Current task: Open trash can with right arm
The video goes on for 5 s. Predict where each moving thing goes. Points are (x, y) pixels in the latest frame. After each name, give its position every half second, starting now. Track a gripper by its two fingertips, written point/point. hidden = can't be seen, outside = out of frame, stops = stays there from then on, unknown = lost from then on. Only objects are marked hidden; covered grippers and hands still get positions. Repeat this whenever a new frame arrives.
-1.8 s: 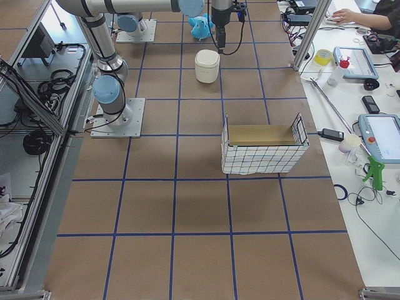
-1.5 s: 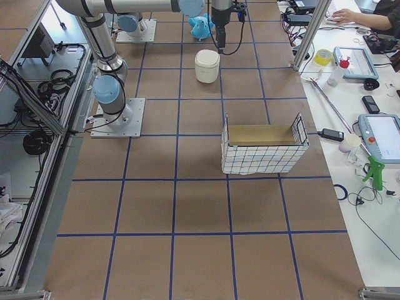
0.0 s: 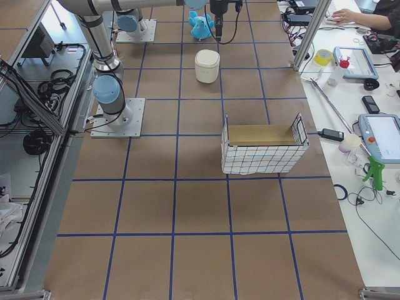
robot's right gripper: (215, 27)/(215, 36) (215, 36)/(215, 37) (213, 50)/(213, 50) (209, 53)/(209, 53) (206, 57)/(206, 57) (203, 60)/(203, 60) (204, 58)/(204, 58) (210, 44)/(210, 44) (217, 31)/(219, 40) (222, 35)/(228, 47) (220, 36)/(226, 48)

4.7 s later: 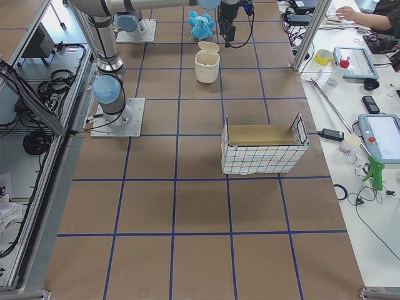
robot's right gripper: (223, 36)/(229, 48) (219, 38)/(224, 50) (215, 41)/(219, 53) (214, 46)/(219, 59) (213, 44)/(217, 57) (211, 43)/(215, 55) stops

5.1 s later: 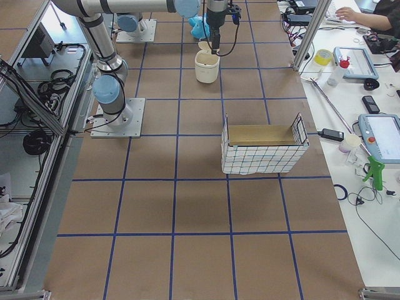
robot's right gripper: (212, 41)/(214, 54) (212, 40)/(214, 53) (213, 34)/(215, 46) (213, 34)/(214, 44) (213, 33)/(214, 44) (214, 32)/(215, 43) (214, 32)/(215, 43) (215, 36)/(218, 48) (217, 40)/(220, 52) stops

